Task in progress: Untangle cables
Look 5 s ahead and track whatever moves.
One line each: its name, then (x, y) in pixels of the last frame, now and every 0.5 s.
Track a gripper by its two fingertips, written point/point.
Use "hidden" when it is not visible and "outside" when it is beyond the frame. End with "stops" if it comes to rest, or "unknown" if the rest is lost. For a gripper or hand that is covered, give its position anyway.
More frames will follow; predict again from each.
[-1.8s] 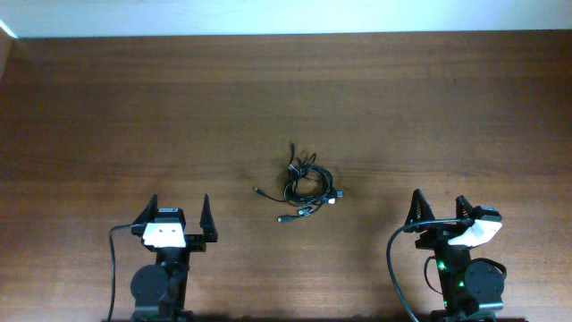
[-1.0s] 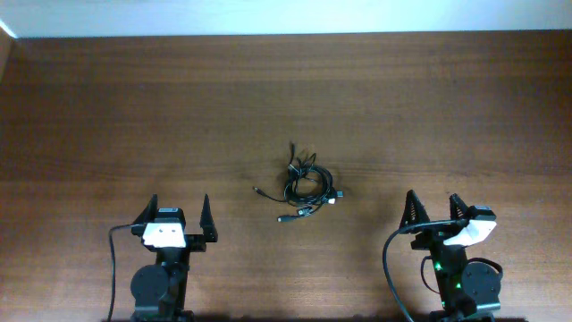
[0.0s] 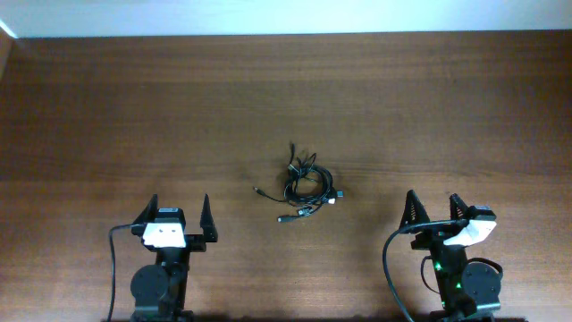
tangled black cables: (307, 186) (307, 186) (307, 186) (307, 186) (307, 186) (307, 186) (309, 188) (312, 191) (320, 150) (317, 136) (310, 115)
robot's left gripper: (158, 197)/(205, 197) (175, 192)/(221, 199) (177, 146)/(225, 157) (211, 122)/(255, 134) (267, 169)/(283, 172) (278, 187)/(288, 188) (292, 191)/(302, 194) (298, 191)/(299, 191) (300, 153)/(301, 153) (302, 156)/(302, 156) (281, 110)/(281, 110)
robot's right gripper: (411, 191)/(451, 195) (399, 196)/(440, 193) (413, 198)/(461, 194) (399, 156)/(446, 156) (378, 156)/(419, 160) (378, 155)/(419, 159) (379, 157)/(421, 161) (376, 161)/(418, 167) (365, 153)/(399, 158) (356, 151)/(378, 157) (352, 137)/(376, 138)

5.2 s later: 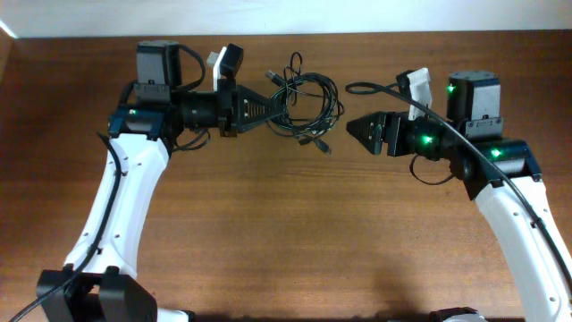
tangled black cables: (306, 105) (305, 106) (308, 118) (291, 139) (284, 146) (294, 147) (308, 147) (317, 147) (302, 146) (287, 144) (284, 139)
robot's left gripper: (281, 109)/(281, 109) (281, 110)/(281, 110) (277, 108)/(277, 108) (255, 130)/(255, 130) (265, 127)/(265, 127) (282, 132)/(282, 132) (281, 132)/(281, 132) (284, 133)/(284, 133) (280, 127)/(280, 127) (288, 120)/(288, 120) (277, 113)/(277, 113)
robot's right gripper: (348, 126)/(370, 123) (314, 123)/(327, 112) (374, 114)/(374, 114) (405, 138)/(405, 138) (367, 131)/(386, 132) (298, 115)/(308, 116) (295, 118)/(295, 118) (367, 140)/(367, 141) (359, 131)/(379, 135) (296, 134)/(305, 132) (283, 132)/(283, 132)

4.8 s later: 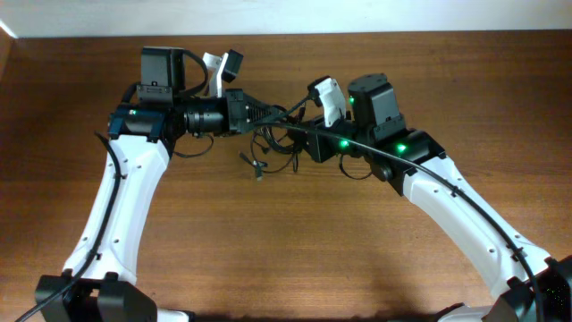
tangled black cables: (278, 143) (292, 133) (301, 129) (289, 149) (277, 168) (279, 167) (302, 131) (310, 107) (303, 102) (313, 114) (329, 150)
robot's left gripper: (276, 113)/(276, 113) (271, 113)/(271, 113) (256, 123)/(256, 123) (228, 128)/(232, 128) (236, 132)/(245, 132) (280, 174)/(292, 177) (320, 113)/(320, 113) (320, 92)/(320, 92) (309, 87)/(310, 87) (240, 90)/(241, 90) (236, 117)/(248, 117)
robot's right gripper: (289, 132)/(293, 130) (336, 102)/(336, 102) (404, 99)/(404, 99) (528, 116)/(528, 116) (523, 128)/(533, 141) (501, 130)/(514, 145) (408, 123)/(423, 128) (304, 118)/(318, 116) (303, 112)/(304, 112) (413, 130)/(413, 130) (430, 157)/(438, 161)

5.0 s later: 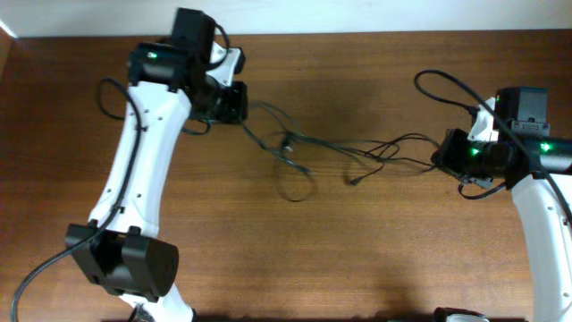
tangled black cables: (329, 150) (340, 169) (350, 186) (350, 146) (368, 133) (314, 99) (287, 121) (271, 135) (265, 168) (261, 195) (261, 195)
robot's left gripper: (236, 117)/(248, 117) (271, 117)/(307, 132) (343, 167)/(359, 188) (364, 110)/(364, 110) (413, 82)/(413, 82) (340, 2)/(340, 2) outside outside (237, 6)/(237, 6) (222, 107)/(260, 105) (186, 85)/(225, 83)
robot's right gripper: (430, 157)/(438, 161) (419, 145)/(457, 162) (423, 147)/(462, 165) (405, 137)/(439, 152) (378, 108)/(398, 122) (383, 129)/(383, 129) (342, 122)/(357, 129) (364, 140)/(392, 150) (358, 143)/(384, 152) (354, 146)/(381, 154) (354, 148)/(382, 155)

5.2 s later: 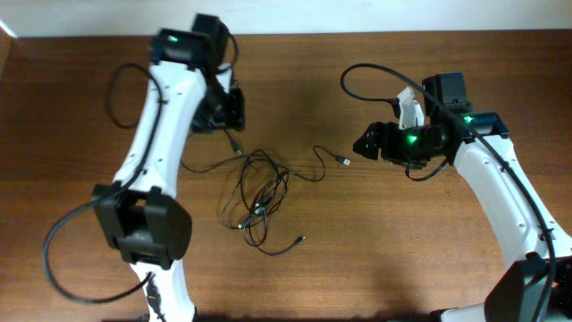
tangled black cables: (261, 195) (261, 195) (261, 195) (261, 194) (262, 191) (264, 187) (265, 182) (274, 171) (285, 158) (295, 146) (308, 166)
robot's left gripper: (219, 133)/(243, 131) (255, 159)/(261, 158) (262, 156)/(268, 154) (259, 159)/(266, 157) (267, 151)/(280, 148) (288, 159)/(296, 159) (289, 173)/(289, 173) (282, 79)/(282, 79) (289, 75)/(289, 75) (301, 80)/(304, 78) (270, 104)/(273, 104)
robot's right gripper: (355, 148)/(382, 155) (355, 148)/(383, 156) (355, 148)/(383, 156) (355, 149)/(383, 156) (355, 148)/(383, 155) (355, 149)/(383, 157) (356, 152)/(383, 159) (349, 133)/(369, 137) (286, 134)/(302, 125) (290, 113)/(299, 108) (312, 121)/(312, 121)

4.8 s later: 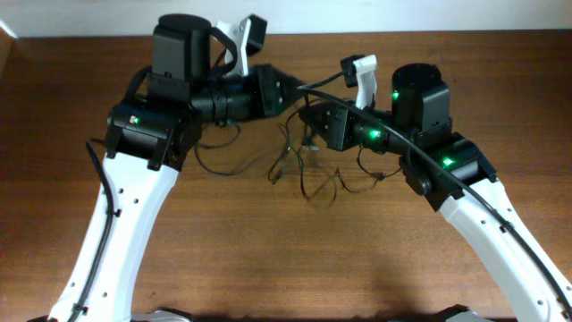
tangled black cables: (301, 157) (318, 179) (341, 186) (346, 187) (346, 187) (333, 166) (317, 139) (325, 136) (325, 140) (323, 145) (320, 149)
robot's left gripper: (300, 88)/(304, 87) (244, 99)/(250, 98) (290, 131)/(301, 132) (329, 155)/(339, 162) (332, 138)/(343, 154) (331, 139)/(331, 139) outside (347, 21)/(347, 21) (358, 32)/(358, 32) (371, 39)/(371, 39) (351, 28)/(351, 28)
robot's right gripper: (301, 112)/(302, 112) (351, 159)/(351, 159) (416, 163)/(462, 181) (414, 161)/(460, 179) (413, 161)/(460, 178) (413, 161)/(460, 178) (393, 151)/(435, 162) (365, 111)/(396, 110) (362, 86)/(388, 88) (337, 102)/(351, 104) (326, 147)/(339, 151)

